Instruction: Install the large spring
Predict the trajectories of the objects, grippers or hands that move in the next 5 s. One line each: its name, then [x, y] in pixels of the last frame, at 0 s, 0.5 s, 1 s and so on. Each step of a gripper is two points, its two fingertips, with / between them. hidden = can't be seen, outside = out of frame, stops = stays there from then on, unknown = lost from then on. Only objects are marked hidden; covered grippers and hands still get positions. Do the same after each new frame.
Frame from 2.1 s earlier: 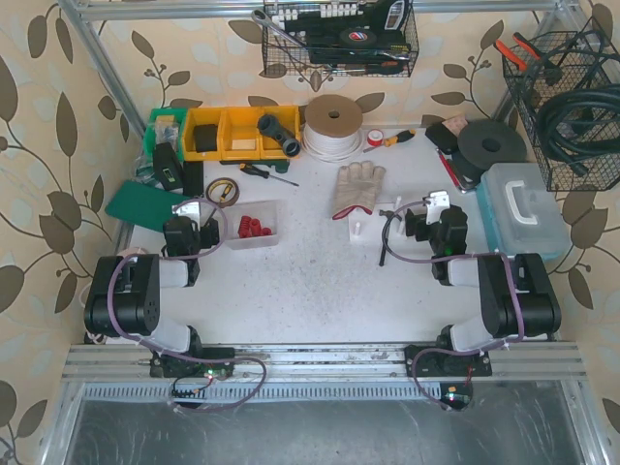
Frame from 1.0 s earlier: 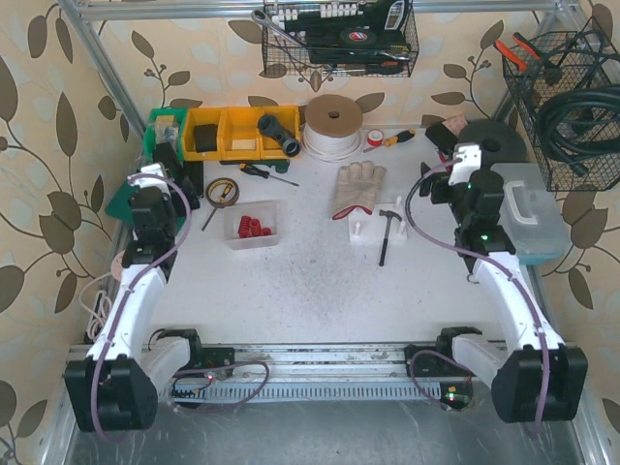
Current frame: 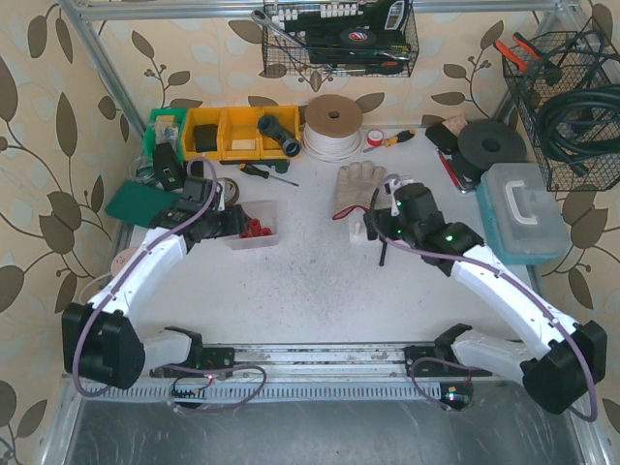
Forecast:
beige work glove: [357, 189] [357, 189] [357, 189] [358, 188] [366, 180] [400, 150] [411, 150] [404, 163] stops
robot's left gripper: [226, 223]/[247, 219] [234, 217]/[258, 217] [247, 226]/[279, 232] [250, 232]/[281, 243] [249, 231]/[280, 241] [246, 230]/[278, 240] [245, 229]/[277, 240] [246, 229]/[278, 240] [250, 230]/[281, 242] [238, 232]/[271, 241] [246, 234]/[276, 243]
robot's right gripper: [366, 216]/[402, 211] [360, 220]/[389, 216] [372, 205]/[389, 218] [363, 201]/[375, 216] [369, 190]/[370, 191] [404, 131]/[405, 132] [402, 149]/[406, 151] [397, 149]/[415, 161] [401, 185]/[420, 195] [385, 247]/[402, 251] [379, 262]/[391, 263]

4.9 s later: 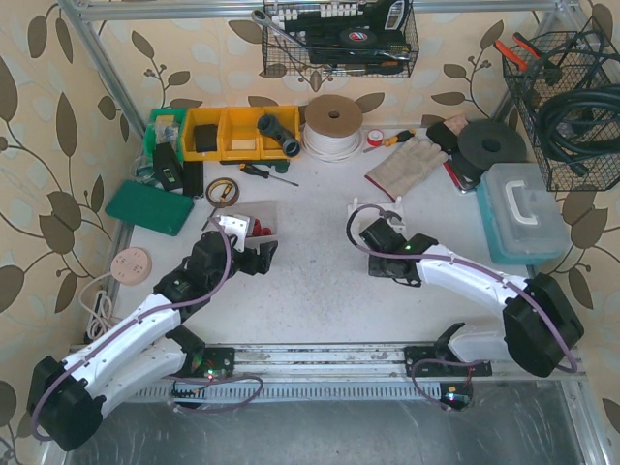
small black hammer: [387, 233] [387, 233] [387, 233] [387, 233] hidden hidden hidden [424, 183] stops
robot's left gripper: [246, 234]/[276, 243] [246, 233]/[276, 242] [246, 232]/[276, 242] [245, 231]/[275, 241] [246, 232]/[276, 241] [246, 232]/[277, 242] [247, 232]/[278, 243] [248, 232]/[278, 243] [245, 232]/[276, 242] [240, 229]/[262, 233] [238, 221]/[254, 223]
robot's right gripper: [379, 264]/[390, 265] [380, 254]/[391, 256] [377, 249]/[386, 252] [379, 249]/[384, 250] [381, 235]/[385, 236] [394, 209]/[399, 210] [420, 186]/[424, 186] [423, 196]/[429, 196] [428, 183]/[448, 185] [398, 200]/[432, 203] [386, 219]/[419, 222]

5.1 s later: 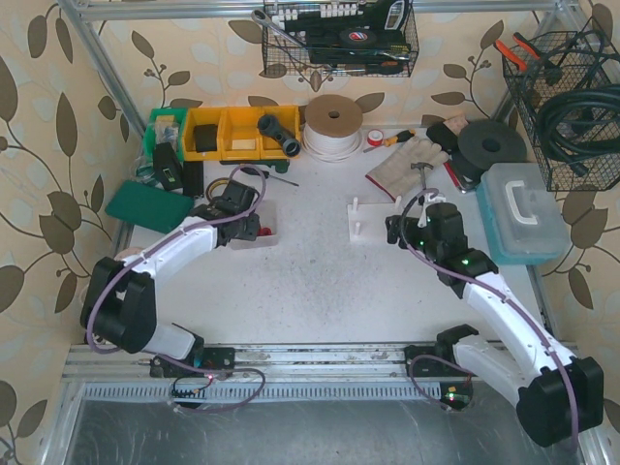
large red spring: hidden hidden hidden hidden hidden hidden hidden [287, 219] [300, 214] stops
robot's left gripper: [236, 224]/[251, 226] [236, 231]/[252, 234] [237, 236]/[253, 239] [235, 238]/[251, 241] [241, 242]/[251, 244] [240, 235]/[251, 236] [254, 217]/[265, 218] [281, 212]/[291, 218] [295, 207]/[303, 216] stops
robot's right gripper: [388, 220]/[420, 223] [385, 217]/[416, 221] [384, 218]/[416, 221] [383, 219]/[415, 221] [384, 219]/[416, 221] [384, 219]/[417, 221] [348, 222]/[375, 220] [322, 195]/[334, 212] [305, 191]/[311, 210] [303, 189]/[305, 206] [297, 202]/[302, 221]

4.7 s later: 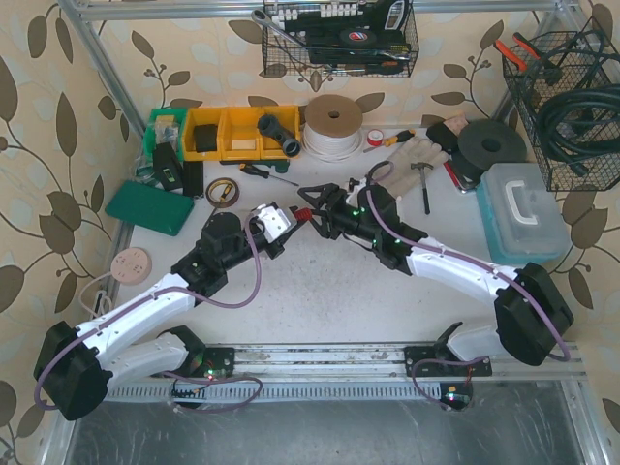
large red spring: [301, 215] [301, 215] [306, 214] [349, 201] hidden hidden hidden hidden hidden hidden [393, 202]
robot's left gripper: [297, 209]/[304, 220] [298, 208]/[305, 219] [299, 208]/[306, 220] [268, 203]/[297, 221] [262, 219]/[294, 233] stops
robot's right gripper: [300, 192]/[304, 212] [299, 204]/[301, 218] [305, 205]/[306, 213] [353, 188]/[360, 191] [413, 180]/[423, 182] [403, 182]/[413, 183] [400, 182]/[409, 183] [396, 181]/[405, 182] [393, 184]/[402, 184] [391, 189]/[403, 190] [388, 179]/[413, 182]

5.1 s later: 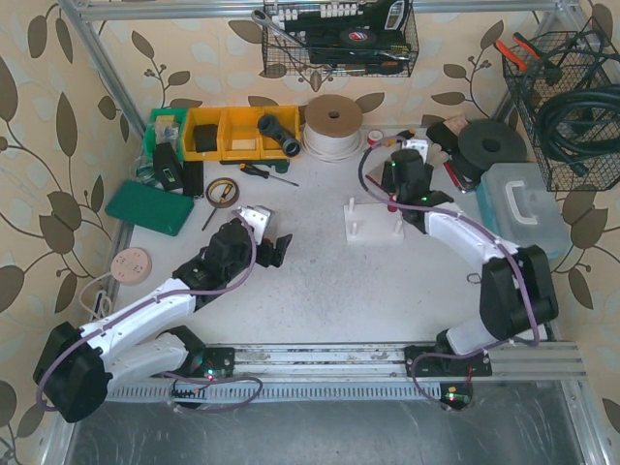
large red spring: hidden hidden [259, 235] hidden hidden hidden hidden [276, 208] [305, 220] [316, 221] [317, 220]
robot's left gripper: [258, 222]/[290, 236] [237, 219]/[269, 224] [234, 220]/[250, 222] [246, 228]/[262, 230] [250, 228]/[266, 231] [250, 230]/[265, 233] [254, 228]/[263, 230] [270, 201]/[280, 205] [305, 219]/[311, 229] [313, 214]/[318, 225] [314, 213]/[320, 225]
robot's right gripper: [391, 166]/[418, 169] [387, 185]/[425, 187] [386, 222]/[421, 222] [386, 219]/[421, 220] [387, 221]/[420, 222] [385, 221]/[419, 222] [384, 221]/[417, 221] [371, 208]/[396, 219] [342, 202]/[349, 226] [326, 203]/[331, 227] [321, 202]/[323, 219]

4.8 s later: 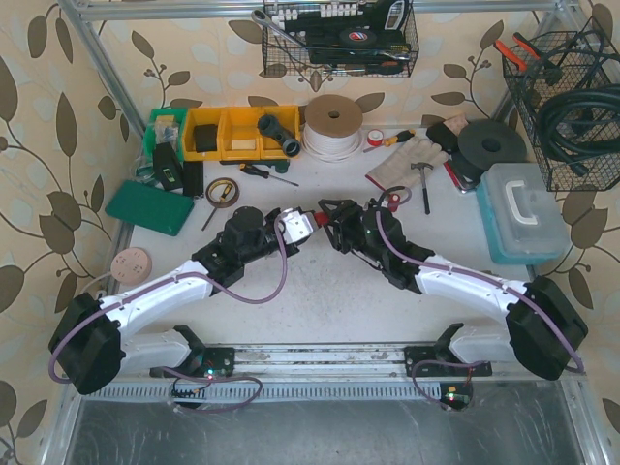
large red spring: [318, 220] [317, 221] [326, 218] hidden hidden hidden hidden hidden hidden hidden [352, 208]
robot's left gripper: [314, 214]/[319, 225] [315, 213]/[320, 225] [316, 215]/[322, 227] [289, 207]/[309, 227] [262, 218]/[288, 230] [264, 227]/[289, 238] [266, 226]/[291, 237] [266, 226]/[291, 237] [266, 226]/[291, 237] [265, 226]/[291, 237] [257, 225]/[286, 236]
robot's right gripper: [321, 202]/[323, 221] [320, 201]/[320, 218] [325, 207]/[325, 213] [358, 178]/[364, 180] [365, 179]/[374, 178] [350, 184]/[359, 183] [348, 182]/[356, 180] [347, 183]/[355, 182] [347, 185]/[356, 184] [348, 186]/[362, 185] [359, 174]/[384, 174]

